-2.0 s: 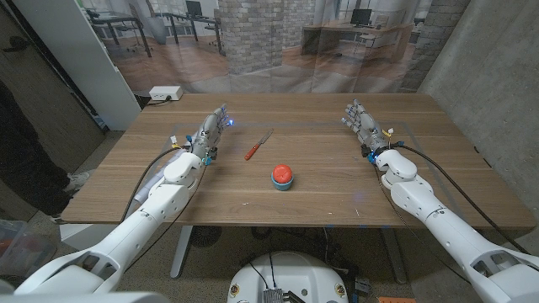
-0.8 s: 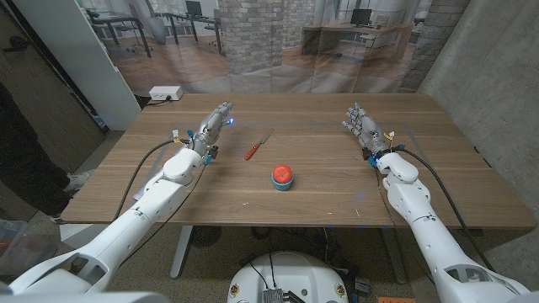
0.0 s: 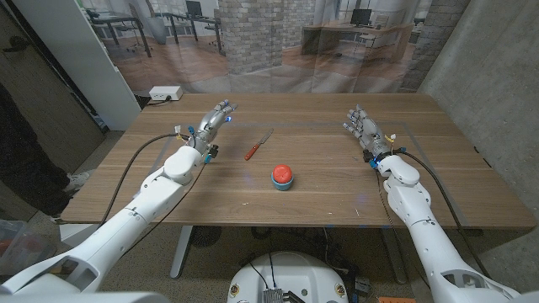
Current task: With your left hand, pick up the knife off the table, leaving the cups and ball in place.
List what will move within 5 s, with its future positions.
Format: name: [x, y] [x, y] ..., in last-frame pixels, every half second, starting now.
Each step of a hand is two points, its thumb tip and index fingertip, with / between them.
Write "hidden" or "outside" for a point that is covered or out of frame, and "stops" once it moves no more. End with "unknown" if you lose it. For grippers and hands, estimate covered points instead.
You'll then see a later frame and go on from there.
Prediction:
left robot hand: [237, 106]/[227, 100] [238, 106]/[226, 98] [240, 106]/[226, 95] [242, 106]/[227, 93] [243, 107]/[227, 91] [244, 108]/[228, 91] [246, 108]/[228, 91] [252, 109]/[233, 93] [256, 112]/[237, 97] [256, 116]/[237, 102] [256, 120]/[237, 107]

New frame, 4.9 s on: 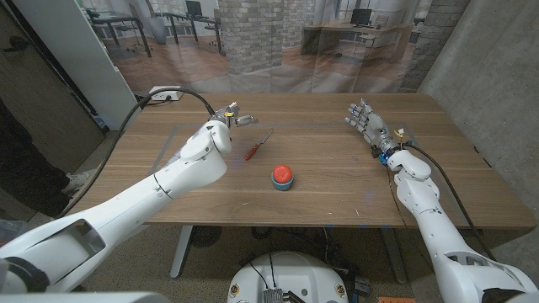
left robot hand: [256, 120]/[237, 106] [256, 123]/[237, 111] [255, 126]/[237, 115] [256, 129]/[237, 120] [256, 131]/[237, 125] [257, 133]/[237, 130] [258, 135]/[237, 134] [259, 137]/[238, 138] [260, 139]/[238, 142] [261, 141]/[239, 145] [260, 144]/[240, 147]
right robot hand: [362, 98]/[351, 104] [362, 96]/[350, 102] [361, 93]/[349, 99] [363, 93]/[350, 98] [365, 94]/[352, 99] [368, 95]/[354, 99] [370, 95]/[356, 100] [372, 96]/[358, 100] [374, 96]/[360, 100] [376, 95]/[362, 100] [378, 95]/[363, 100]

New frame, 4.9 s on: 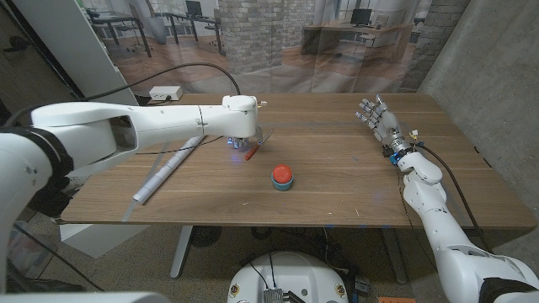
knife with red-brown handle: [259, 144] [259, 144] [259, 144] [259, 144] [259, 144] hidden hidden hidden [260, 141] [261, 136] [263, 128]
left robot hand: [260, 143]/[240, 146] [259, 147]/[242, 148] [259, 149]/[243, 148] [259, 151]/[243, 148] [259, 152]/[244, 148] [259, 152]/[246, 148] [259, 152]/[247, 147] [259, 150]/[249, 145] [258, 147]/[251, 141] [257, 142]/[252, 135] [256, 135]/[253, 128]
right robot hand: [378, 95]/[363, 100] [380, 95]/[365, 100] [381, 95]/[366, 99] [382, 94]/[367, 98] [384, 93]/[369, 97] [386, 92]/[371, 96] [389, 91]/[374, 94] [390, 89]/[375, 93] stops

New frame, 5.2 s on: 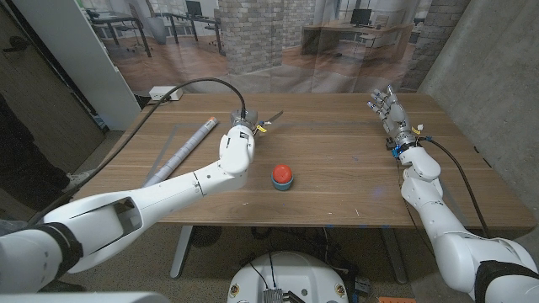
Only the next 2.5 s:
knife with red-brown handle: [264, 125] [264, 116] [262, 110] [261, 103] [260, 95] [259, 91]
left robot hand: [256, 132]/[253, 125] [255, 124]/[251, 119] [254, 119]/[250, 114] [253, 113]/[248, 107] [251, 109]/[246, 101] [249, 106]/[245, 97]

